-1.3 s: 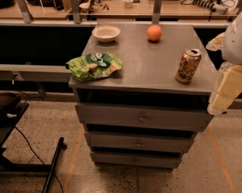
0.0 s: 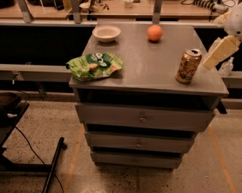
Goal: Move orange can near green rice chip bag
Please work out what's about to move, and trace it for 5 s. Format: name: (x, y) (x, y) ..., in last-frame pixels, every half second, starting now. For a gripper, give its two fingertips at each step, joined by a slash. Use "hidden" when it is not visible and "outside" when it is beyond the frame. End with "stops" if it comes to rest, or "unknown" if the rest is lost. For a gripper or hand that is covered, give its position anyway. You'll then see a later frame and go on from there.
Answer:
orange soda can: (188, 66) (188, 66) (188, 66) (188, 64) (188, 57) (171, 42) (152, 37) (142, 44) (133, 54) (131, 56) (130, 56)
robot gripper: (203, 69)/(214, 22) (195, 69)/(212, 31) (187, 68)/(209, 39) (180, 67)/(194, 47) (178, 59)/(188, 46) (163, 45)/(172, 30) (144, 38)/(152, 23) (135, 46)/(142, 32) (126, 55)/(133, 41) (125, 58)/(132, 42) (140, 58)/(147, 33)

